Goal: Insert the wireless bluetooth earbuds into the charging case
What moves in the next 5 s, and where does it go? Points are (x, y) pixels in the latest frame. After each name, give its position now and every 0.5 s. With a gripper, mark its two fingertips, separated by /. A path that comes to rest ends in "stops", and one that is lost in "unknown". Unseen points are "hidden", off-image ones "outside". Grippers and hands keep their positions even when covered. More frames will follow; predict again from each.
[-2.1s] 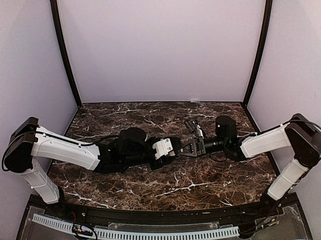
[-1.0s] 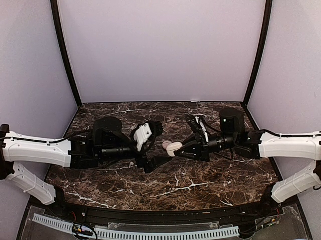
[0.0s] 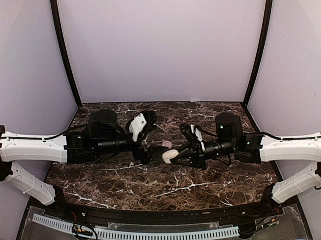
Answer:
robot's left gripper: (156, 127)/(167, 148) (159, 132)/(166, 155) (163, 139)/(169, 159) (161, 137)/(167, 156) (152, 124)/(162, 141) (159, 140)/(162, 157) (164, 148)/(165, 158) (167, 150)/(168, 156) (167, 152)/(167, 155) (164, 147)/(165, 149) (164, 146)/(165, 148)

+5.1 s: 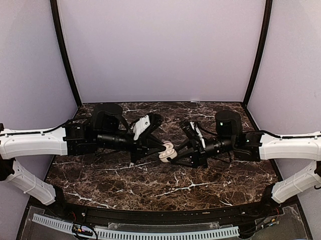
white charging case: (168, 153) (168, 154) (167, 154) (162, 164) (152, 185) (148, 193) (148, 194) (150, 193) (156, 189) (158, 188) (159, 187)
robot's left gripper: (164, 146)/(165, 148) (165, 147)/(165, 149) (165, 147)/(165, 151) (164, 148)/(165, 149) (162, 144)/(164, 150) (139, 181)/(148, 193) (137, 187)/(146, 204) (140, 188)/(150, 202) (147, 189)/(155, 196) (143, 188)/(153, 202) (152, 175)/(155, 192)
robot's right gripper: (171, 162)/(170, 156) (171, 162)/(170, 156) (171, 161)/(170, 157) (170, 163)/(170, 157) (170, 159)/(171, 152) (179, 163)/(182, 157) (179, 163)/(182, 156) (182, 161)/(186, 154) (183, 160)/(187, 153) stops

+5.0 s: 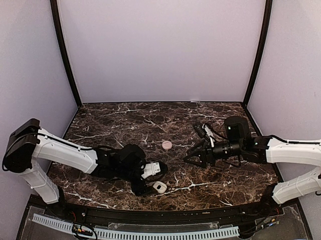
white charging case: (160, 187) (160, 188) (160, 186) (159, 184) (158, 182) (157, 182) (158, 182) (160, 175) (168, 160) hidden hidden
robot's left gripper: (153, 175)/(156, 192) (160, 182)/(159, 196) (163, 180)/(162, 193) (161, 178)/(160, 189) (162, 174)/(161, 184) (159, 175)/(159, 188) (157, 179)/(157, 188) (157, 172)/(158, 182) (168, 153)/(170, 164) (169, 146)/(171, 158) (171, 143)/(174, 156)
robot's right gripper: (184, 159)/(188, 153) (185, 159)/(188, 152) (185, 159)/(188, 152) (185, 159)/(189, 152) (184, 160)/(188, 153) (185, 160)/(189, 153) (185, 160)/(189, 153) (183, 162)/(188, 156) (179, 157)/(183, 153) (177, 152)/(179, 151) (176, 151)/(177, 151)

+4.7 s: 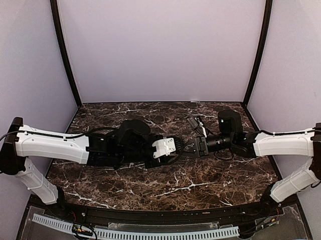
white charging case: hidden hidden hidden (179, 141) (179, 146) (179, 152) (179, 155) (179, 159) (179, 158) (179, 154) (178, 154)
robot's left gripper: (170, 144)/(173, 156) (172, 143)/(174, 155) (171, 142)/(174, 154) (162, 130)/(171, 158) (160, 124)/(173, 149) (166, 131)/(178, 155) (164, 129)/(177, 152) (159, 124)/(171, 146) (171, 137)/(179, 159) (170, 137)/(178, 155) (169, 137)/(176, 154)
robot's right gripper: (177, 151)/(178, 151) (175, 151)/(176, 150) (174, 151)/(175, 151) (176, 150)/(176, 150) (182, 152)/(182, 149) (181, 159)/(180, 155) (181, 160)/(180, 156) (181, 164)/(180, 160) (181, 163)/(180, 158) (181, 161)/(180, 156) (180, 160)/(179, 155)

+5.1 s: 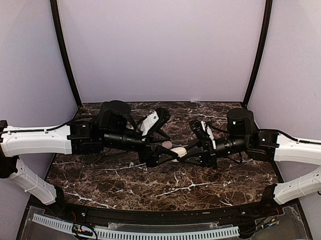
white charging case: (178, 154) (176, 161) (180, 158) (181, 158) (181, 159) (180, 160) (179, 160) (179, 160) (179, 157) (179, 140) (181, 133)
white earbud: (131, 164) (131, 164) (131, 164) (131, 164) (131, 164) (132, 164) (132, 164) (132, 164) (133, 157) hidden (154, 116)
robot's left gripper: (168, 138)/(176, 154) (163, 126)/(172, 140) (134, 123)/(147, 128) (120, 155)/(130, 160) (126, 158)/(132, 162) (130, 163)/(135, 167) (132, 163)/(135, 167) (132, 164)/(134, 166) (134, 153)/(136, 155) (143, 116)/(145, 118) (154, 113)/(156, 117)
robot's right gripper: (180, 161)/(179, 156) (180, 170)/(178, 165) (183, 167)/(182, 161) (184, 167)/(183, 161) (184, 167)/(183, 162) (183, 168)/(182, 163) (182, 168)/(182, 163) (182, 168)/(182, 163) (182, 166)/(181, 160) (180, 148)/(181, 143) (181, 139)/(183, 134)

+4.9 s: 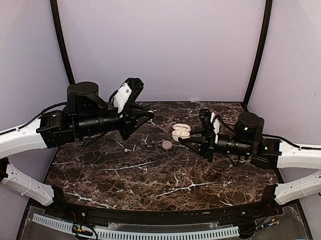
white charging case: (181, 133) (180, 133) (183, 136) (184, 139) (182, 142) (180, 143) (180, 142) (180, 142) (181, 141) stops
white earbud: (150, 113) (164, 123) (170, 126) (173, 131) (174, 134) (174, 135) (173, 137) (174, 138) stops
robot's left gripper: (150, 111)/(153, 114) (164, 119)/(166, 124) (171, 124)/(173, 129) (174, 128)/(176, 134) (176, 129)/(178, 135) (175, 132)/(177, 137) (174, 133)/(176, 139) (174, 134)/(176, 139) (175, 134)/(177, 140) (174, 131)/(178, 143) (172, 128)/(179, 146)
robot's right gripper: (181, 141)/(183, 136) (180, 140)/(182, 135) (184, 146)/(184, 140) (184, 148)/(184, 142) (182, 152)/(182, 145) (180, 152)/(180, 146) (180, 151)/(180, 145) (181, 151)/(181, 145) (181, 150)/(181, 145) (183, 148)/(183, 142) (183, 146)/(183, 140)

